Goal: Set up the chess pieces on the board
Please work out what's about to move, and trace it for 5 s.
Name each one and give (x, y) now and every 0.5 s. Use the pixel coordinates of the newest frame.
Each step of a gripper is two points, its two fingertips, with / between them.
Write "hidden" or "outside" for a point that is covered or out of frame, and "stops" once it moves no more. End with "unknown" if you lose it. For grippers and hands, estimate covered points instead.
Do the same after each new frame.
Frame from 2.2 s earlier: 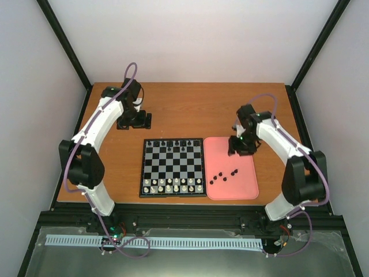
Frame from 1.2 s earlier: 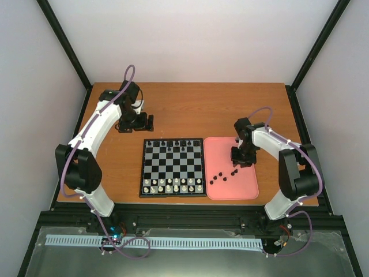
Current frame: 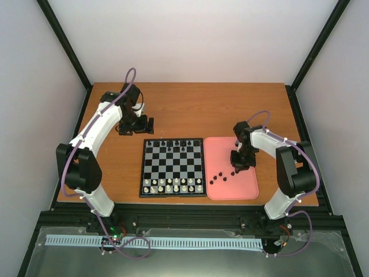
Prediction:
black pawn: (236, 171) (231, 155) (204, 145) (199, 148) stops
robot's right gripper: (236, 170)/(238, 170) (230, 153)/(232, 153) (201, 142)/(202, 142) (198, 147)/(199, 147) (196, 148)/(197, 148) (195, 148)/(197, 148) (192, 149)/(200, 148) (212, 156)/(222, 154) (229, 170)/(237, 170) (229, 172)/(236, 172) (231, 173)/(234, 173)

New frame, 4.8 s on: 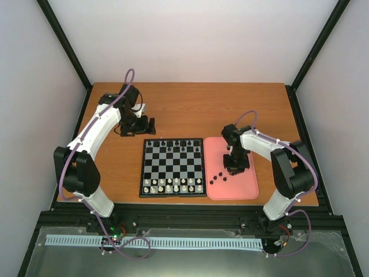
black pawn: (232, 174) (232, 172) (208, 146) (201, 147) (194, 148) (190, 148) stops
robot's right gripper: (230, 173)/(235, 173) (232, 172)/(233, 172) (208, 146)/(209, 146) (193, 144)/(194, 144) (191, 149)/(192, 148) (189, 149)/(190, 149) (187, 150)/(192, 149) (186, 144)/(192, 143) (216, 169)/(223, 169) (222, 180)/(230, 179) (223, 178)/(228, 177)

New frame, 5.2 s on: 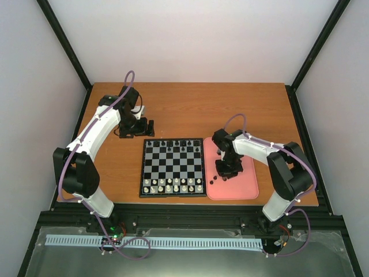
black pawn: (225, 179) (225, 176) (206, 149) (183, 143) (176, 148) (176, 149) (176, 149) (176, 149) (176, 149) (176, 149) hidden
robot's left gripper: (133, 137)/(154, 135) (133, 137)/(154, 135) (132, 136)/(152, 135) (114, 141)/(135, 135) (115, 142)/(135, 135) (116, 142)/(136, 135) (117, 141)/(137, 134) (118, 141)/(137, 134) (118, 141)/(137, 134) (119, 141)/(139, 134) (143, 147)/(159, 146)
robot's right gripper: (224, 178)/(227, 178) (225, 178)/(227, 178) (208, 147)/(209, 147) (182, 143)/(183, 143) (175, 149)/(176, 148) (175, 150)/(177, 149) (175, 150)/(177, 150) (174, 150)/(178, 149) (174, 143)/(178, 143) (214, 160)/(221, 159) (225, 165)/(231, 165)

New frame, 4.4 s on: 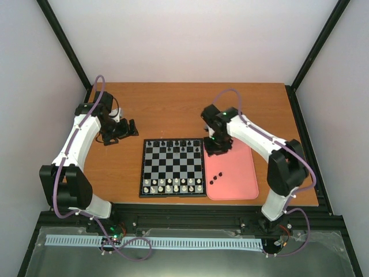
robot's left gripper: (118, 141)/(138, 134) (139, 144)/(157, 142) (167, 156)/(167, 156) (177, 159)/(177, 159) (179, 158)/(179, 158) (178, 157)/(178, 157) (179, 155)/(179, 155) (178, 153)/(178, 153) (177, 151)/(177, 151) (174, 152)/(174, 152) (162, 145)/(172, 144)
robot's right gripper: (209, 155)/(215, 154) (225, 165)/(232, 165) (225, 160)/(231, 161) (226, 159)/(232, 159) (226, 159)/(232, 159) (227, 158)/(233, 159) (227, 158)/(233, 159) (227, 159)/(233, 160) (227, 159)/(233, 160) (226, 159)/(233, 160) (221, 163)/(229, 163)

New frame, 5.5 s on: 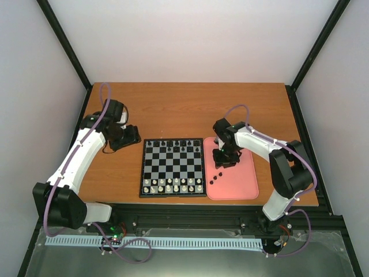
black pawn: (220, 174) (220, 174) (221, 174) (215, 167) (204, 154) (180, 142) (162, 147) stops
robot's left gripper: (126, 144)/(141, 140) (126, 148)/(141, 144) (126, 151)/(141, 146) (125, 152)/(141, 148) (122, 153)/(141, 147) (110, 161)/(129, 150) (113, 160)/(131, 148) stops
robot's right gripper: (217, 167)/(224, 167) (220, 172)/(226, 172) (220, 173)/(224, 173) (221, 174)/(224, 174) (220, 168)/(221, 168) (180, 141)/(181, 141) (161, 147)/(162, 147) stops

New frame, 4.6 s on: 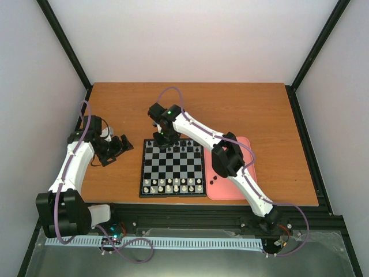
robot's left gripper: (116, 159)/(132, 147) (116, 159)/(132, 147) (116, 159)/(132, 147) (117, 158)/(133, 147) (156, 141)/(174, 142) (210, 165)/(219, 175) (213, 175)/(219, 182) (213, 176)/(217, 181) (215, 177)/(216, 178) (211, 168)/(212, 169) (164, 145)/(165, 146)
robot's right gripper: (162, 148)/(163, 148) (162, 149)/(164, 148) (160, 150)/(165, 148) (158, 143)/(167, 140) (215, 126)/(226, 127) (236, 130)/(246, 133) (235, 133)/(246, 136) stops

